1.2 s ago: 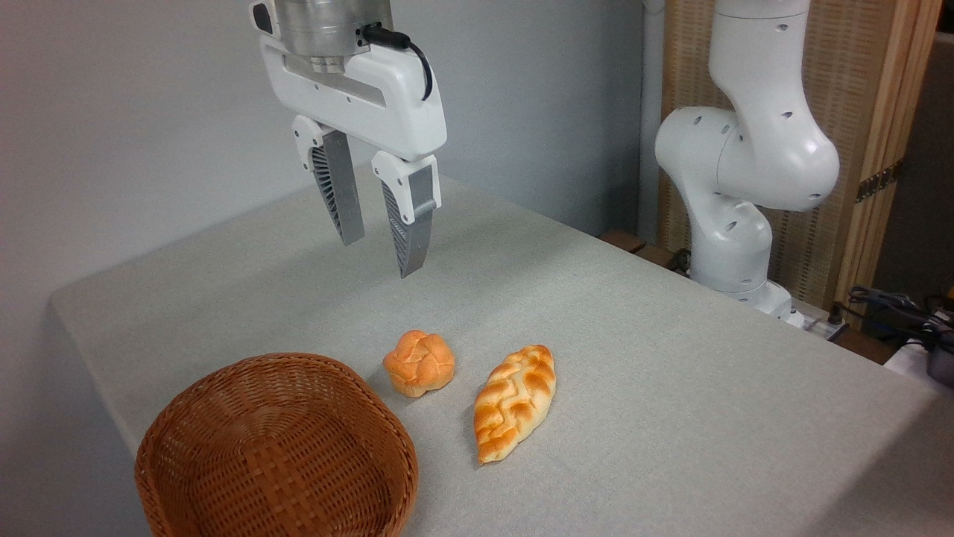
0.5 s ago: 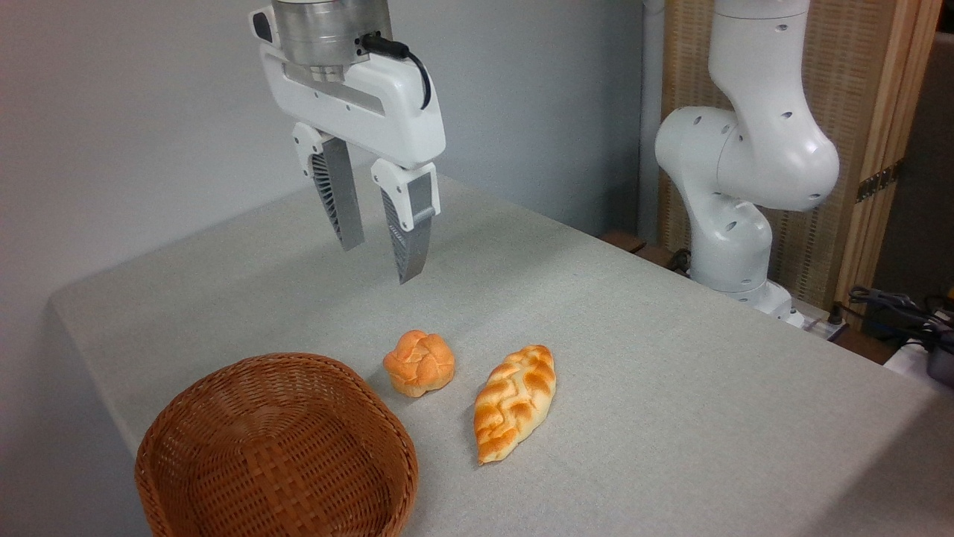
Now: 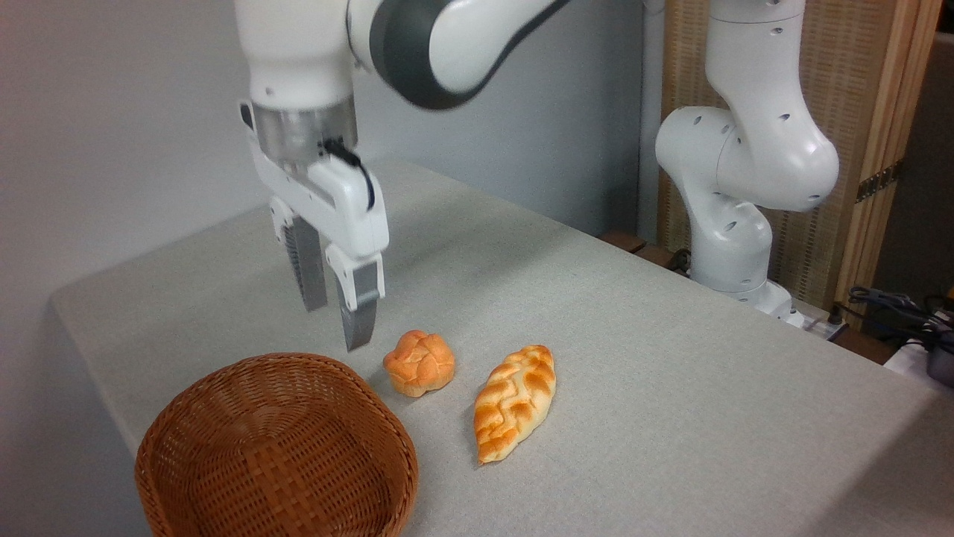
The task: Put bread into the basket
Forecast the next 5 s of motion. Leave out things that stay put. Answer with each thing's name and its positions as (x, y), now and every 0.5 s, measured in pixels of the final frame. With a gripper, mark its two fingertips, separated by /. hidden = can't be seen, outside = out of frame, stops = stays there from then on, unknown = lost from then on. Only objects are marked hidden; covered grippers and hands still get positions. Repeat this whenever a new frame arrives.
round knotted bread roll: (419, 362) (419, 362) (419, 362) (419, 362) (420, 362) (423, 360) (413, 340) (344, 348) (266, 416) (273, 437) (283, 436)
white two-finger gripper: (316, 307)/(358, 348) (363, 326)/(395, 364) (404, 342)/(427, 375) (414, 350)/(432, 378) (416, 350)/(432, 375) (421, 347)/(431, 361) (411, 322)/(416, 330) (342, 320)/(343, 328) (269, 384)/(269, 393) (262, 398)/(262, 416) (245, 374)/(249, 412)

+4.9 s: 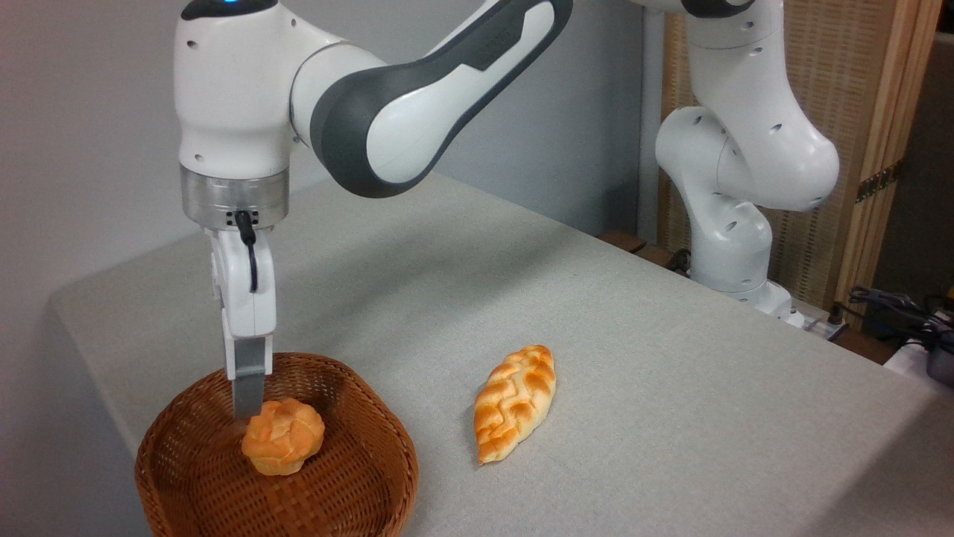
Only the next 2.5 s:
white two-finger gripper: (246, 379)/(247, 416) (253, 344)/(270, 385) (310, 271)/(358, 307) (331, 250)/(385, 284) (343, 249)/(398, 281) (347, 246)/(404, 279)

